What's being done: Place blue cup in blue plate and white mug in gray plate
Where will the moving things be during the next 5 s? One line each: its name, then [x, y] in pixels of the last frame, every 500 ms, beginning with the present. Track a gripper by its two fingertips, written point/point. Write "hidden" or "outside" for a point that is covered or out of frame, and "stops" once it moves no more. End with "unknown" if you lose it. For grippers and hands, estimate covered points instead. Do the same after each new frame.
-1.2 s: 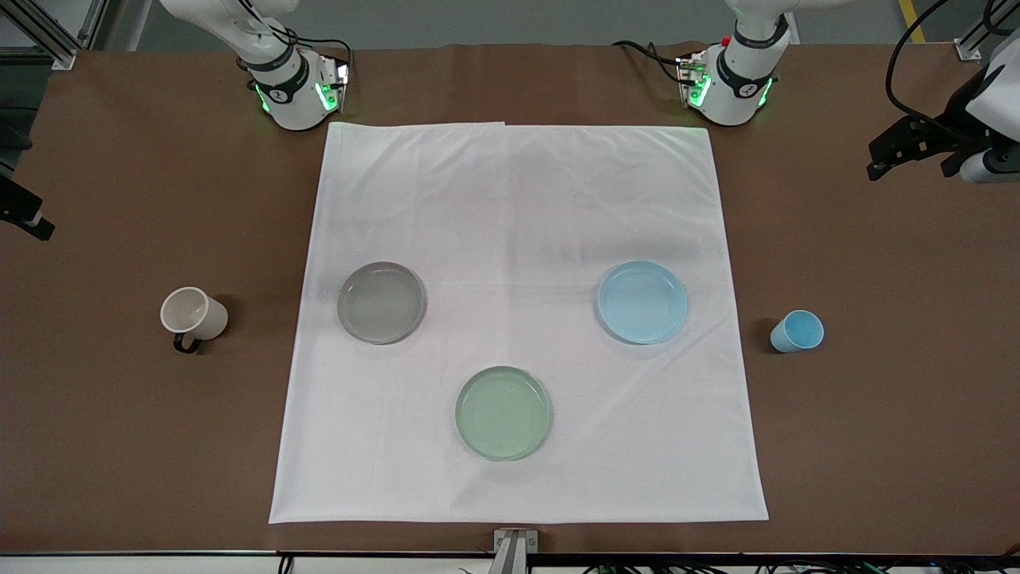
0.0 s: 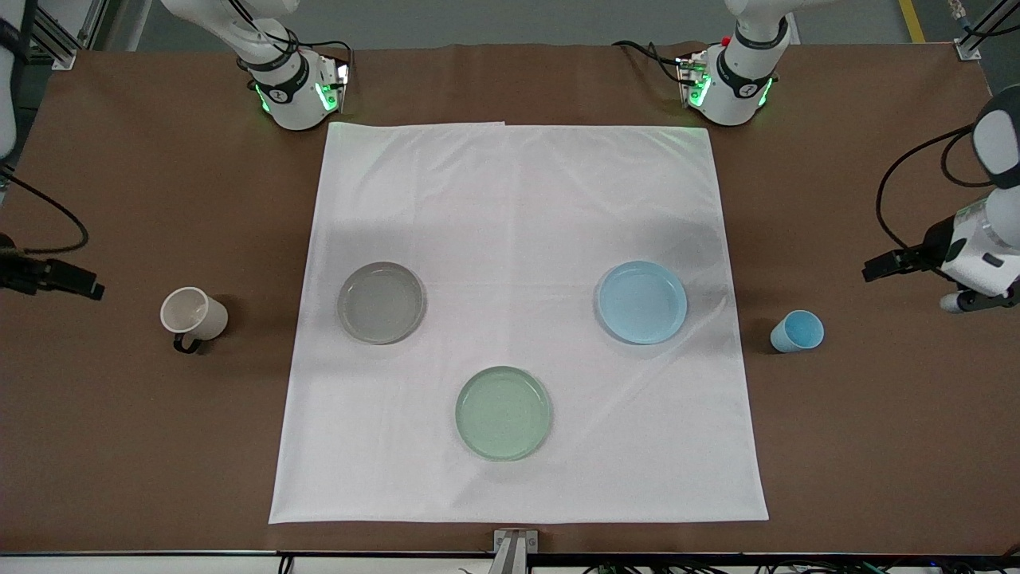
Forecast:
blue cup: [797, 332] [797, 332] [797, 332] [778, 327] [722, 309] [661, 290] stops
white mug with black handle: [193, 316] [193, 316] [193, 316] [193, 316] [193, 316] [193, 316] [197, 318] [263, 307] [333, 295] [360, 294] [371, 295]
robot's left gripper: [868, 276]/[919, 266] [822, 312]/[855, 306] [807, 325]/[830, 321] [803, 328]/[804, 328] [728, 303]/[729, 303] [675, 287]/[677, 286] [691, 306]/[713, 298] [800, 325]/[848, 306] [837, 290]/[895, 278] [870, 229]/[937, 223] [862, 188]/[929, 183]
robot's right gripper: [38, 288]/[99, 292] [111, 353]/[159, 357] [147, 352]/[189, 356] [163, 340]/[195, 344] [173, 342]/[190, 343] [175, 343]/[187, 344] [176, 350]/[185, 350] [253, 341]/[263, 341] [333, 323]/[343, 323] [357, 324]/[365, 325] [356, 321]/[376, 321]

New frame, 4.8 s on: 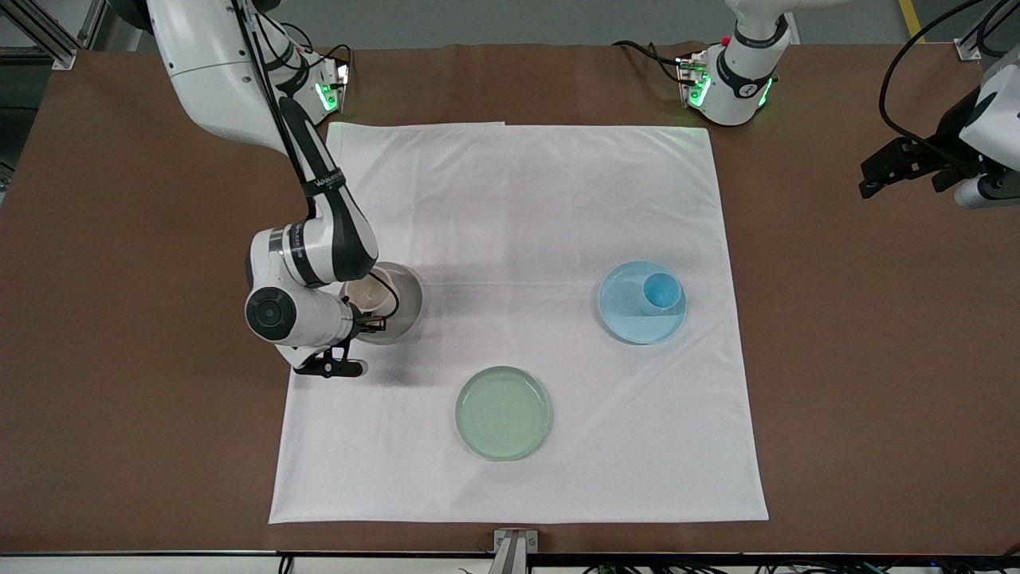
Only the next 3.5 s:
robot's right gripper: [364, 323]/[374, 323] [276, 289]/[322, 292] [125, 238]/[177, 240] [86, 246]/[142, 246] [21, 222]/[87, 221] [29, 229]/[95, 227] stops

